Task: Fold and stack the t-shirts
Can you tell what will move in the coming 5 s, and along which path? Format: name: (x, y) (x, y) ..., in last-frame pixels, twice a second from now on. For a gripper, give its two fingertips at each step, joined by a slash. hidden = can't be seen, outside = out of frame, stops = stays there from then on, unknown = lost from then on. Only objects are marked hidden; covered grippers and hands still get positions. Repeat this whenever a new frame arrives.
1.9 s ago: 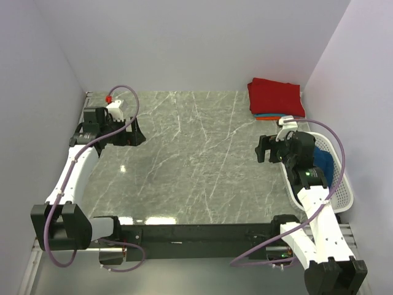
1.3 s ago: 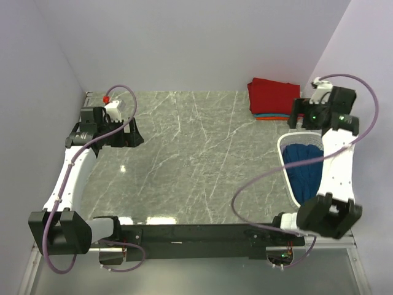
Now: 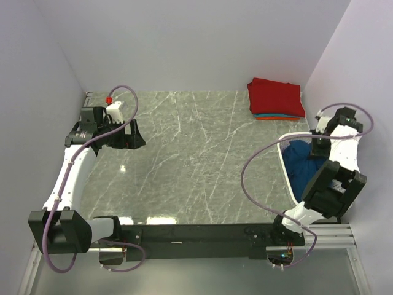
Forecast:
dark blue t-shirt: (307, 168) (310, 124) (233, 121) (197, 153) (193, 161) (193, 161) (192, 161) (186, 158) (179, 152) (173, 147) (171, 145)
robot's left gripper: (127, 141)/(145, 142) (126, 138)/(144, 140) (115, 124)/(132, 123) (115, 132)/(131, 135) (143, 155)/(150, 156) (156, 155)/(162, 154) (162, 146)/(162, 146) (147, 117)/(147, 117) (119, 112)/(119, 112) (113, 116)/(113, 116) (113, 117)/(113, 117)
robot's right gripper: (310, 158)/(310, 158) (324, 111)/(324, 111) (248, 82)/(250, 80) (213, 142)/(225, 134) (212, 157)/(223, 152) (220, 176)/(231, 170) (222, 184)/(231, 178) (211, 184)/(220, 175) (194, 184)/(202, 176) (168, 190)/(179, 181) (199, 171)/(199, 171)

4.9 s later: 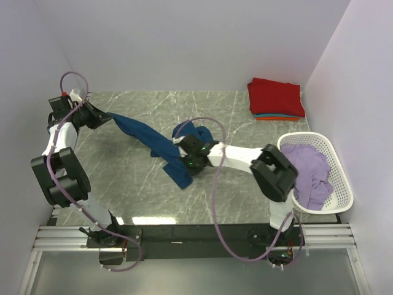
dark blue t-shirt: (170, 146) (174, 144) (173, 146) (171, 146) (171, 146) (171, 146) (171, 146) (170, 145) (171, 127) (179, 120) (178, 122)
robot's left gripper: (112, 116)/(112, 116) (114, 123)/(114, 123) (112, 131)/(112, 131) (112, 130)/(112, 130) (111, 129)/(111, 129) (111, 128)/(111, 128) (111, 128)/(111, 128) (111, 129)/(111, 129) (99, 106)/(99, 106) (83, 97)/(83, 97) (100, 104)/(100, 104)
robot's right gripper: (191, 174)/(191, 174) (204, 141)/(204, 141) (185, 153)/(190, 145) (199, 165)/(204, 162) (196, 164)/(202, 164) (195, 166)/(201, 166) (196, 161)/(200, 161) (200, 160)/(200, 160) (222, 101)/(222, 101) (278, 80)/(278, 80) (266, 64)/(266, 64)

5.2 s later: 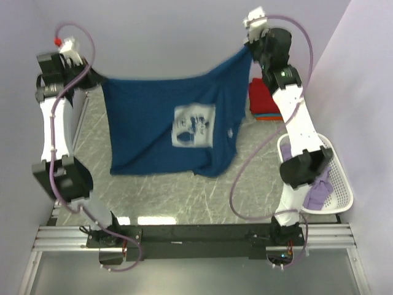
dark blue t-shirt: (178, 123) (189, 47) (174, 103) (177, 118) (181, 133) (183, 143) (183, 143) (182, 146) (179, 155) (178, 158) (178, 158)
robot's left gripper: (105, 78)/(105, 78) (88, 38)/(88, 38) (114, 105)/(114, 105) (112, 107)/(112, 107) (116, 169)/(120, 176) (118, 155)/(124, 160) (123, 157)/(128, 158) (117, 164)/(120, 165) (112, 160)/(119, 162) (121, 151)/(128, 152) (122, 149)/(129, 150)
robot's right gripper: (257, 41)/(257, 41) outside (248, 90)/(248, 90) (253, 79)/(253, 79) (247, 190)/(246, 172) (233, 147)/(238, 138) (228, 142)/(231, 140) (240, 160)/(240, 159) (234, 143)/(238, 141) (218, 131)/(227, 128) (216, 136)/(219, 135)

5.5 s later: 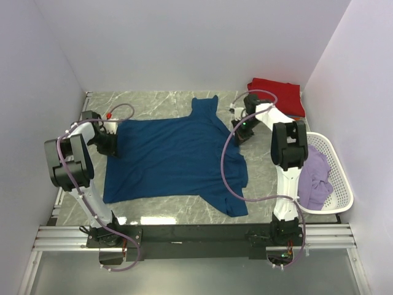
dark blue t-shirt: (179, 159) (177, 172) (175, 175) stops
robot's left gripper: (117, 157)/(118, 157) (111, 172)/(111, 173) (105, 140)/(111, 140) (108, 139)/(115, 138) (107, 140)/(114, 139) (104, 137)/(112, 136) (108, 137)/(113, 136) (114, 137)/(114, 137) (112, 174)/(116, 179) (108, 164)/(114, 168) (115, 166)/(120, 169)
robot's right gripper: (236, 146)/(236, 146) (246, 167)/(246, 167) (235, 114)/(241, 113) (210, 116)/(219, 116) (213, 117)/(221, 117) (219, 119)/(219, 119) (222, 117)/(222, 117) (220, 114)/(220, 114) (223, 110)/(223, 110) (224, 114)/(224, 114) (224, 115)/(224, 115)

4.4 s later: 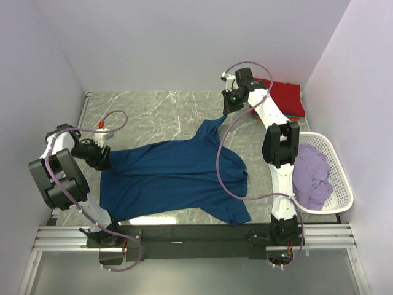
dark blue t-shirt: (177, 176) (177, 176) (177, 176) (177, 176) (177, 176) (177, 175) (179, 162) (182, 144) (202, 93) (220, 109) (206, 150)
robot's left gripper: (107, 163)/(113, 168) (114, 166)/(120, 169) (116, 167)/(120, 169) (116, 167)/(121, 169) (118, 169)/(120, 170) (114, 158)/(114, 158) (107, 135)/(107, 135) (103, 116)/(103, 116) (87, 83)/(87, 83) (74, 97)/(74, 97) (83, 108)/(83, 108)
robot's right gripper: (224, 114)/(224, 114) (224, 115)/(224, 115) (225, 115)/(225, 115) (225, 115)/(225, 115) (225, 115)/(225, 115) (226, 115)/(226, 115) (233, 100)/(233, 100) (237, 73)/(237, 73) (284, 14)/(284, 14) (365, 37)/(365, 37) (316, 29)/(316, 29)

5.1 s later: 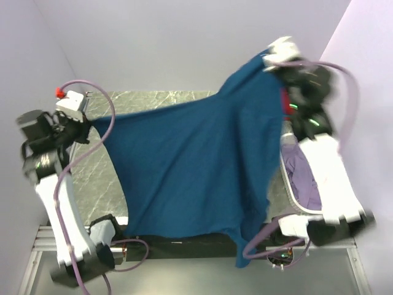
dark blue t-shirt: (200, 161) (194, 161) (188, 161) stops
robot's left gripper: (93, 121)/(93, 121) (115, 139)/(115, 139) (114, 122)/(114, 122) (95, 123)/(104, 122) (113, 176)/(119, 177) (116, 181)/(117, 181) (101, 163)/(102, 163) (114, 171)/(119, 172) (182, 172)/(182, 183) (228, 189)/(224, 201) (232, 199)/(227, 209)
robot's right gripper: (277, 46)/(277, 46) (222, 86)/(222, 86) (220, 81)/(220, 80) (231, 84)/(237, 75) (234, 151)/(237, 149) (240, 179)/(242, 178) (245, 177)/(248, 176) (240, 178)/(242, 176) (244, 185)/(247, 185) stops

